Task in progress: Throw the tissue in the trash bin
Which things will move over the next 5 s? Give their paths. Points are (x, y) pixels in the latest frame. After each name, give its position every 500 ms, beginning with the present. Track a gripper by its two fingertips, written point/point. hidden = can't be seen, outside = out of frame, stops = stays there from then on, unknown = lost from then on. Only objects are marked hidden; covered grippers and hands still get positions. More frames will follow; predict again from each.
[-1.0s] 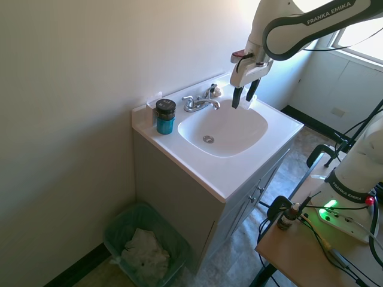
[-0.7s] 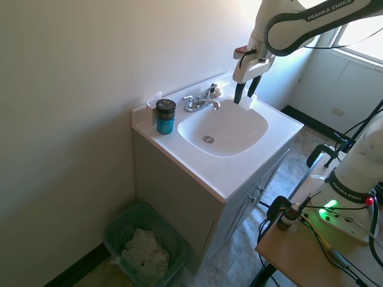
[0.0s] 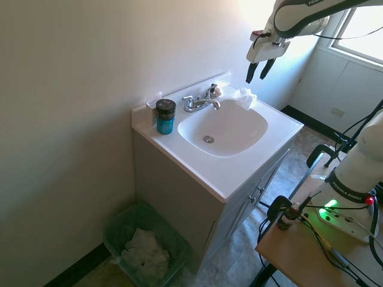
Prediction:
white crumpled tissue: (245, 98) (245, 98) (245, 98) (245, 98) (245, 98) (245, 99) (246, 98) (247, 97) (248, 95) (254, 81) (250, 80)
robot gripper: (248, 83)/(262, 79) (246, 80)/(260, 76) (241, 80)/(256, 78) (238, 87)/(253, 85) (237, 93)/(251, 91) (238, 96)/(250, 93) (240, 97)/(249, 94) (242, 95)/(248, 92) (244, 92)/(247, 91) (251, 77)/(253, 76) (245, 75)/(247, 74)

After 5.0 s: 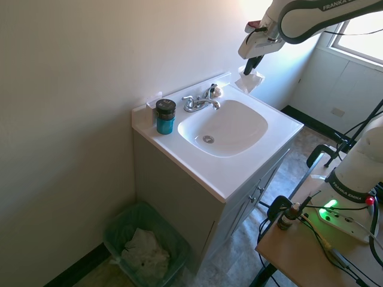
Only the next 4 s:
white crumpled tissue: (250, 80) (233, 97) (206, 133) (178, 170) (155, 204) (152, 219) (143, 238) (140, 246) (140, 246)
robot gripper: (245, 75)/(247, 74) (228, 90)/(230, 89) (200, 126)/(202, 124) (172, 163)/(174, 161) (148, 197)/(150, 195) (147, 206)/(152, 202) (143, 209)/(155, 200) (136, 192)/(154, 177) (155, 147)/(176, 132)

